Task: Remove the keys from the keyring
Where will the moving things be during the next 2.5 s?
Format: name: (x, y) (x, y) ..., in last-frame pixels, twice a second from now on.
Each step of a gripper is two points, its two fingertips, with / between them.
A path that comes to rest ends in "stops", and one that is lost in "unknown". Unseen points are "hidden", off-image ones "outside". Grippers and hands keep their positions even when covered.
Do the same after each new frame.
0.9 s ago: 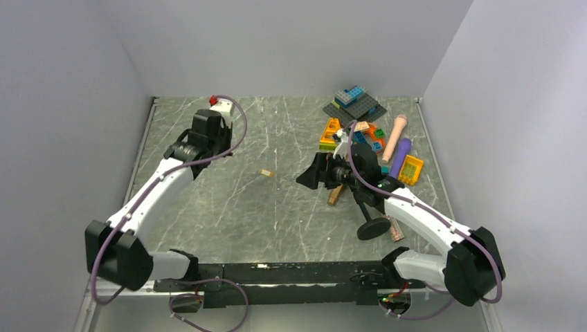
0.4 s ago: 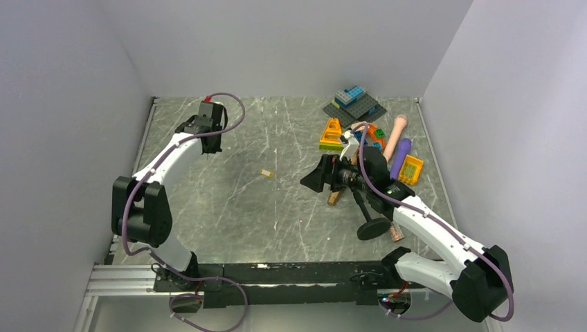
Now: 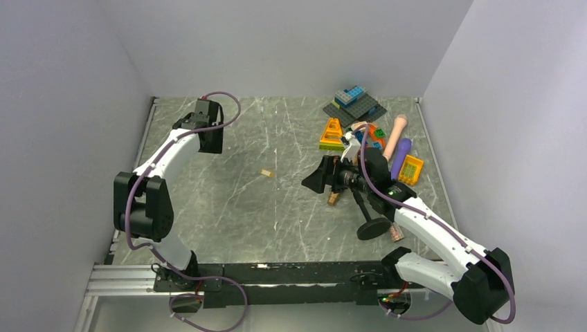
robot's left gripper: (197, 150)/(214, 151) (197, 143)/(224, 145) (199, 136)/(227, 137) (203, 168)/(229, 171) (203, 187)/(228, 189) (204, 187)/(229, 189)
robot's right gripper: (303, 181)/(320, 179) (304, 182)/(321, 180) (306, 180)/(325, 177) (319, 168)/(339, 165) (332, 168)/(354, 164) (339, 176)/(361, 172)

